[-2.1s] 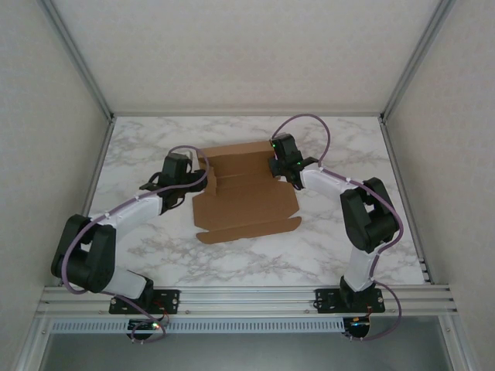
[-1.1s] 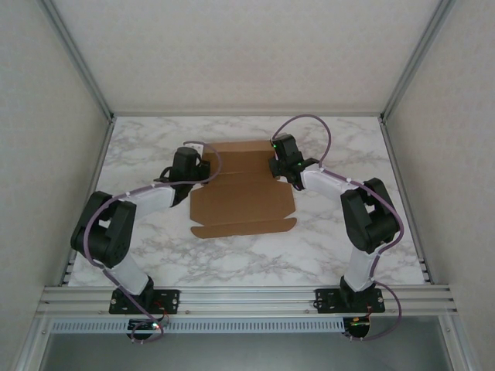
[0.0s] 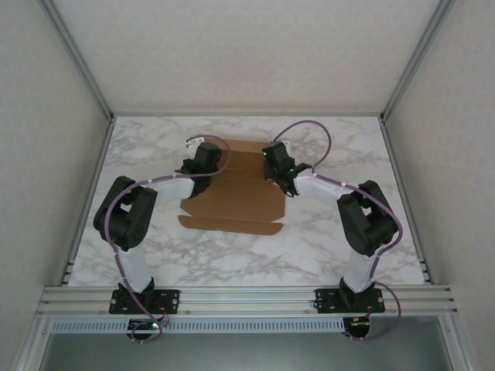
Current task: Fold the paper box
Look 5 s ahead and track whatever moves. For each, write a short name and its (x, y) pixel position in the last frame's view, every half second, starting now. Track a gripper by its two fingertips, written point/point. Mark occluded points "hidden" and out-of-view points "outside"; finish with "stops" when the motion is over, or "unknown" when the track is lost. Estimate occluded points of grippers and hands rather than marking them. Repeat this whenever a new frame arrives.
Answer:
brown cardboard box: (235, 185) (235, 186) (236, 186) (237, 186) (237, 186) (237, 186) (238, 186) (238, 181) (238, 166) (235, 158) (234, 166)
robot's left gripper: (197, 156)/(199, 155) (191, 157)/(200, 155) (187, 158)/(202, 154) (186, 156)/(195, 154) (179, 136)/(192, 132) (184, 142)/(195, 137) (187, 150)/(197, 146) (188, 145)/(199, 140) (180, 115)/(195, 107) (157, 107)/(171, 96) (155, 157)/(166, 145)
robot's right gripper: (276, 165)/(277, 165) (278, 166)/(279, 166) (276, 168)/(289, 167) (272, 169)/(290, 167) (278, 159)/(295, 159) (279, 151)/(293, 154) (279, 153)/(290, 155) (278, 148)/(288, 150) (280, 134)/(289, 137) (274, 180)/(283, 183) (262, 165)/(274, 167)

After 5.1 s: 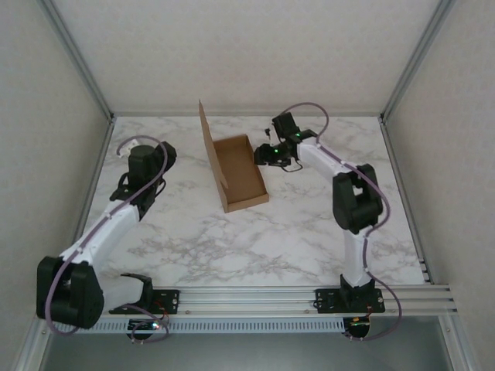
brown cardboard box: (234, 168) (237, 167) (239, 167) (240, 167) (241, 167) (241, 162) (247, 155) (257, 154) stops
robot's left gripper: (154, 159)/(166, 147) (154, 171)/(167, 160) (147, 171)/(162, 160) (144, 171)/(161, 160) (147, 171)/(165, 161) (148, 171)/(167, 162) (147, 171)/(166, 162) (156, 166)/(177, 159) (162, 142)/(185, 138) (175, 135)/(193, 137) (190, 131)/(206, 139)
robot's right gripper: (257, 161)/(269, 162) (258, 162)/(262, 163) (273, 178)/(279, 182) (252, 193)/(271, 202) (271, 156)/(291, 154) (271, 158)/(282, 156) (290, 179)/(296, 179) (293, 169)/(310, 171) (294, 139)/(312, 136) (301, 144)/(316, 137) (302, 142)/(315, 132)

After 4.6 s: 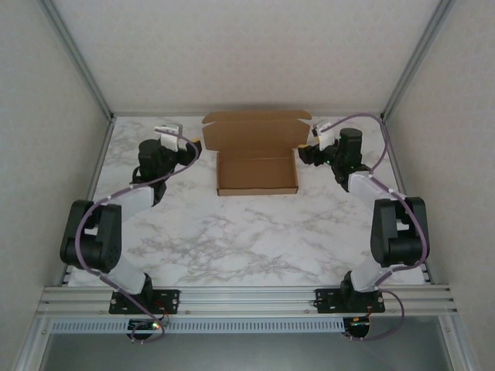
brown cardboard box: (257, 154) (257, 153) (257, 152) (255, 150) (253, 150) (252, 151) (251, 151) (251, 155) (253, 160) (253, 169) (253, 178)
robot's left gripper: (180, 135)/(197, 139) (191, 130)/(206, 138) (200, 126)/(211, 133) (208, 132)/(209, 133) (211, 135)/(211, 135) (214, 137)/(214, 137) (216, 135)/(216, 135) (217, 141)/(217, 141) (216, 145)/(217, 145) (212, 158)/(212, 158) (213, 170)/(214, 170)
robot's right gripper: (301, 146)/(316, 138) (301, 139)/(314, 129) (299, 129)/(308, 122) (298, 131)/(301, 129) (293, 133)/(294, 132) (286, 133)/(293, 132) (281, 130)/(289, 132) (283, 134)/(290, 137) (286, 139)/(293, 143) (288, 152)/(289, 152) (292, 160)/(292, 160)

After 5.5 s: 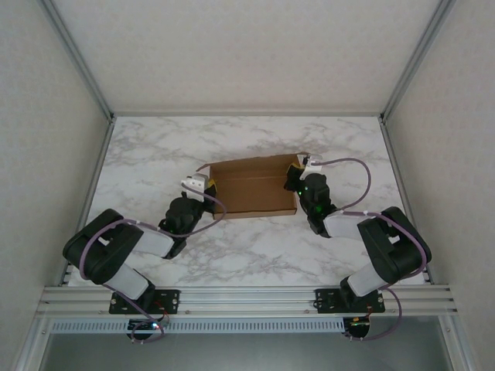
robot's left gripper: (212, 181)/(212, 181) (210, 181)/(210, 181) (207, 184)/(208, 184) (205, 185)/(205, 185) (205, 184)/(205, 184) (205, 184)/(206, 184) (199, 184)/(211, 185) (181, 188)/(194, 186) (154, 153)/(168, 146) (189, 157)/(203, 154) (197, 167)/(210, 164)
robot's right gripper: (292, 166)/(293, 166) (291, 167)/(291, 167) (289, 176)/(292, 177) (287, 187)/(298, 189) (317, 181)/(326, 184) (283, 143)/(290, 145) (271, 170)/(278, 172) (270, 171)/(280, 172) (272, 178)/(283, 178) (272, 185)/(287, 184) (287, 175)/(305, 179)

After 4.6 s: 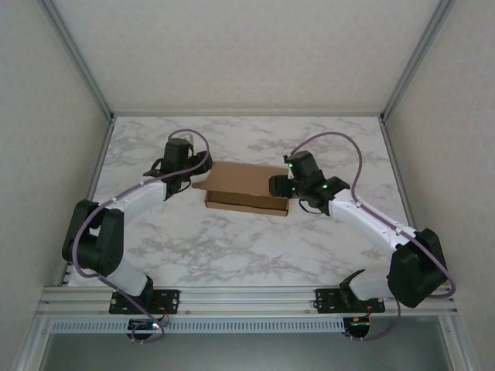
robot's left gripper: (193, 161)/(206, 157) (197, 168)/(210, 165) (200, 171)/(212, 168) (201, 177)/(212, 173) (202, 180)/(212, 177) (206, 181)/(212, 178) (208, 179)/(213, 176) (195, 178)/(207, 172) (200, 186)/(212, 181) (207, 188)/(214, 185) (213, 162)/(223, 160)
robot's right gripper: (274, 184)/(290, 183) (285, 179)/(303, 184) (283, 184)/(299, 188) (283, 187)/(297, 191) (283, 192)/(294, 195) (283, 193)/(291, 195) (283, 190)/(289, 192) (290, 189)/(304, 193) (291, 192)/(303, 196) (289, 194)/(299, 198) (280, 183)/(295, 180)

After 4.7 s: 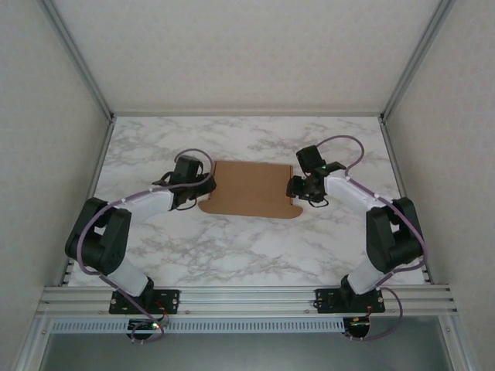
robot's left gripper: (199, 186)/(211, 182) (229, 167)/(237, 166) (238, 175)/(245, 175) (239, 175)/(245, 175) (238, 175)/(246, 174) (215, 152)/(227, 149) (202, 178)/(211, 174) (206, 178)/(212, 175) (205, 177)/(211, 174) (203, 176)/(213, 171) (206, 179)/(216, 172)
robot's right gripper: (292, 193)/(307, 196) (268, 186)/(282, 177) (258, 208)/(262, 189) (258, 205)/(259, 188) (253, 204)/(256, 187) (274, 170)/(287, 161) (289, 168)/(305, 171) (288, 174)/(303, 181) (290, 172)/(301, 179) (291, 181)/(298, 186) (292, 181)/(297, 185)

